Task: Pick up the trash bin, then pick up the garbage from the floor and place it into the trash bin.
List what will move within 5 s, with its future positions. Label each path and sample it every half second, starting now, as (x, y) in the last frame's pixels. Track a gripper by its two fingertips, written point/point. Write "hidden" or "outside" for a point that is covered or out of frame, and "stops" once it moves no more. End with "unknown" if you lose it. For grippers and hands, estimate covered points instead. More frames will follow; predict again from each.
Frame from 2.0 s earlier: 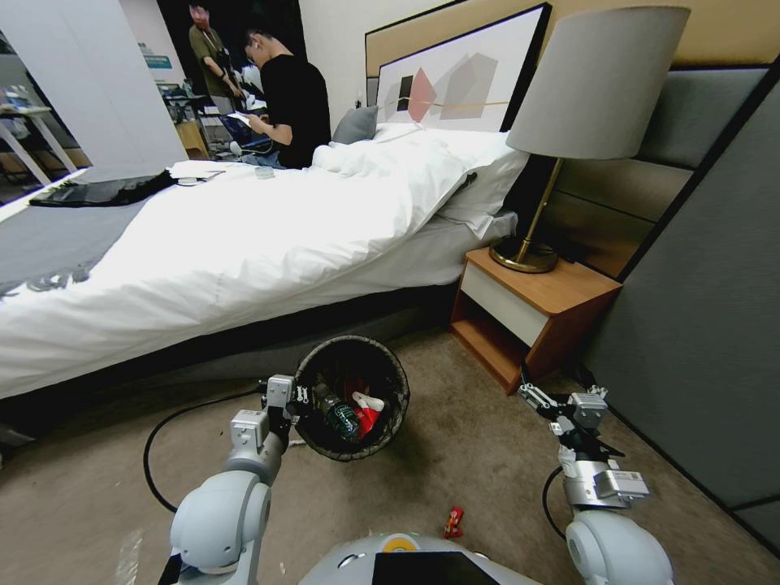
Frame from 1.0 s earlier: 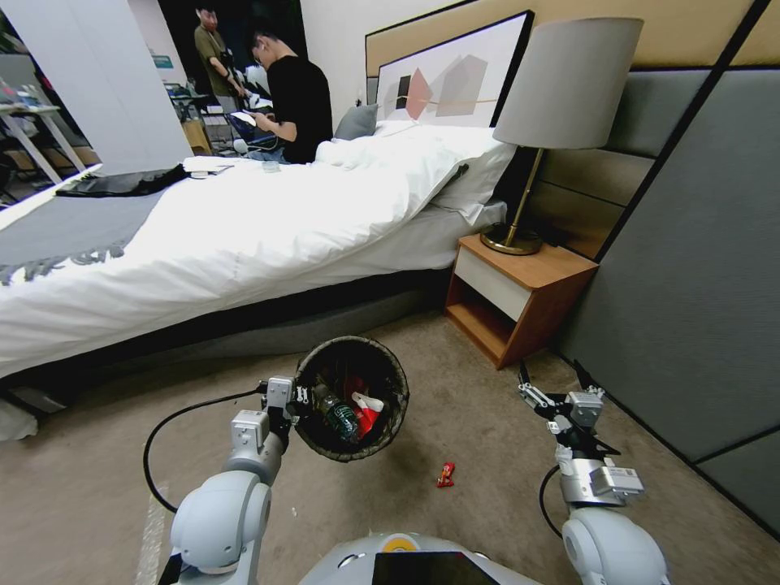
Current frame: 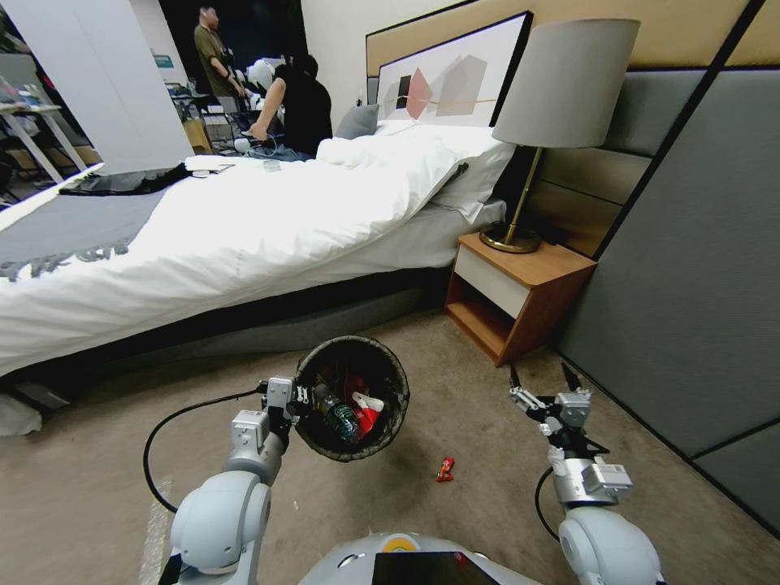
robot's right gripper: (558, 367)/(507, 368) (510, 386)/(473, 398) (475, 416)/(446, 434) (467, 428)/(442, 450) (464, 439)/(441, 462) (459, 452)/(436, 475) (455, 457)/(431, 478) (451, 458)/(428, 478) (456, 460)/(432, 478) stops

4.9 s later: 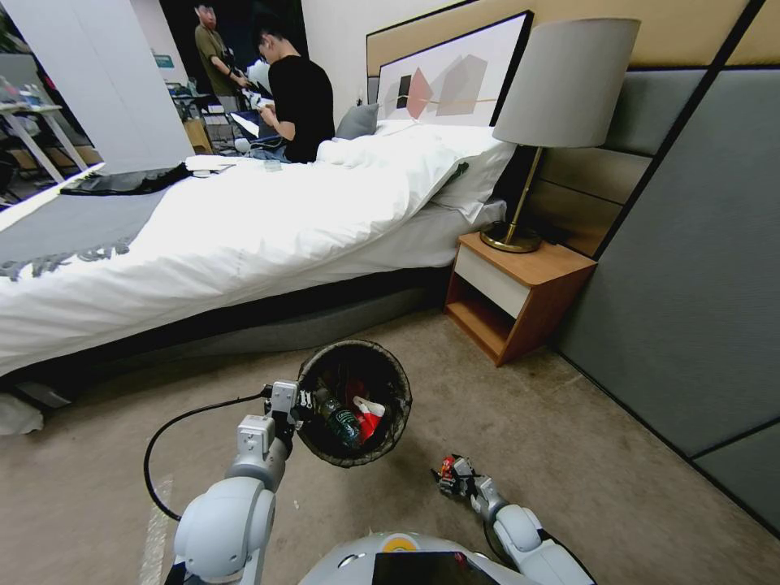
red candy wrapper: (446, 469) (445, 465) (442, 460) (447, 437) (455, 380) (422, 341) (368, 355) (348, 384) (351, 394) (357, 386) (358, 384)
robot's right gripper: (453, 458)/(432, 474) (443, 462)/(435, 468) (438, 462)/(438, 462) (440, 443)/(440, 443) (457, 371)/(457, 371) (420, 329)/(419, 329) (359, 350)/(359, 350) (341, 383)/(341, 384) (355, 376)/(339, 391) (376, 357)/(339, 388) (431, 310)/(386, 334)

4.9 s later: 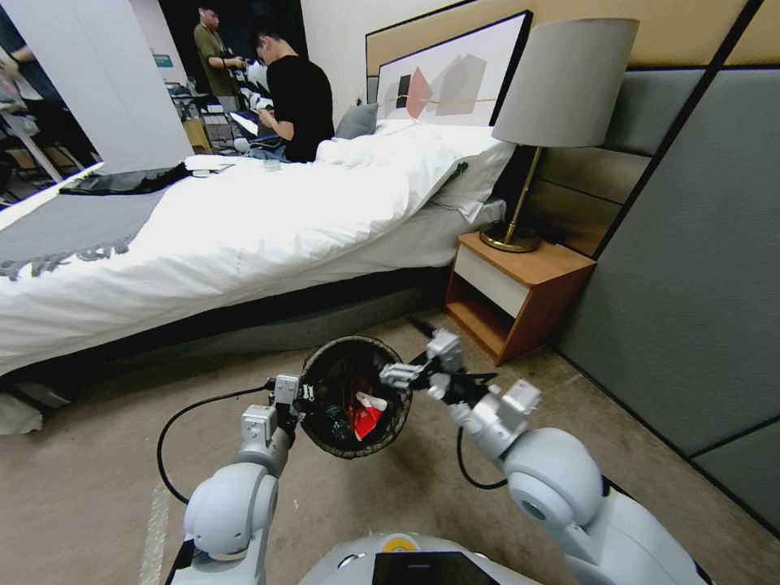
crumpled white tissue: hidden hidden hidden hidden hidden hidden hidden (419, 390) (444, 393) (453, 395) (453, 395)
robot's right gripper: (415, 318)/(371, 345) (511, 302)/(463, 313) (535, 345)/(487, 349) (530, 363)/(483, 366) (525, 366)/(479, 370) (524, 367)/(477, 371) (523, 366)/(478, 370) (523, 366)/(477, 370) (524, 366)/(478, 370) (527, 368)/(481, 370) (529, 370)/(483, 371)

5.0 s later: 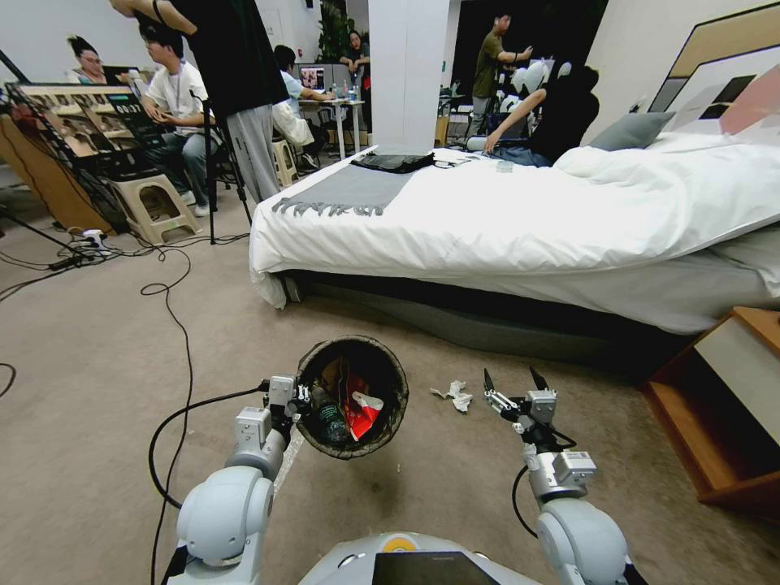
crumpled white tissue: (453, 395) (457, 401) (461, 413) (463, 424) (466, 436) (467, 445) stops
robot's right gripper: (529, 370)/(483, 371) (530, 371)/(484, 372) (529, 371)/(483, 373) (529, 372)/(483, 373) (529, 372)/(483, 374) (527, 373)/(482, 375) (503, 400)/(466, 401) (486, 419)/(455, 417) (486, 436)/(456, 432) (480, 441)/(451, 438) (480, 445)/(451, 443)

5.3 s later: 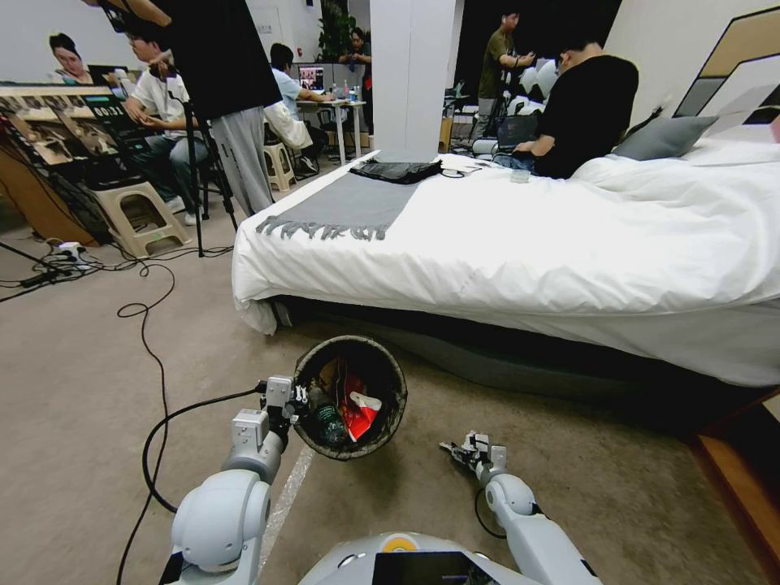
crumpled white tissue: (468, 451) (477, 438) (486, 425) (495, 412) (498, 339) (444, 341) (394, 360) (374, 375) (361, 387) (351, 400) (351, 395)
robot's right gripper: (478, 447)/(451, 445) (472, 447)/(460, 446) (466, 447)/(466, 446) (492, 389)/(492, 389) (486, 318)/(486, 318) (419, 318)/(419, 318) (372, 343)/(372, 343) (357, 369)/(357, 369) (346, 381)/(345, 381) (351, 374)/(338, 384) (368, 366)/(334, 390)

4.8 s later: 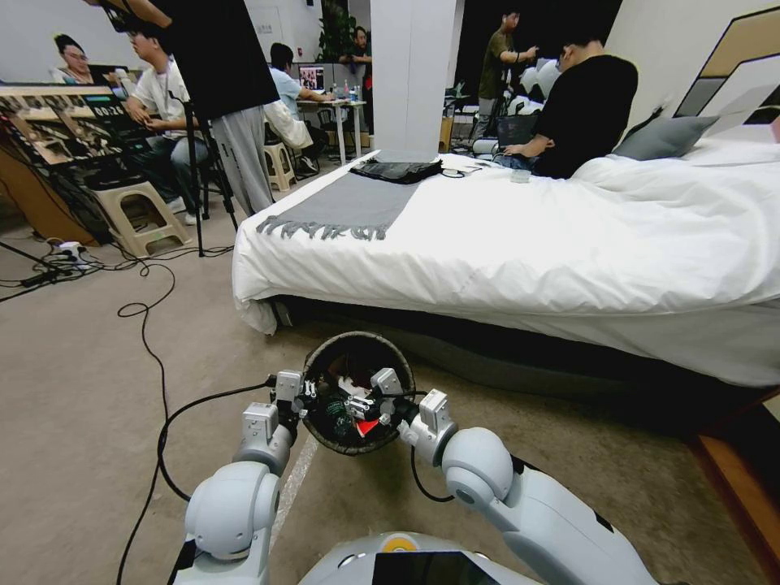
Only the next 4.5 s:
robot's right gripper: (361, 370)/(335, 389) (371, 356)/(333, 382) (416, 315)/(371, 340) (502, 297)/(454, 303) (563, 326)/(511, 327) (572, 359)/(520, 358) stops

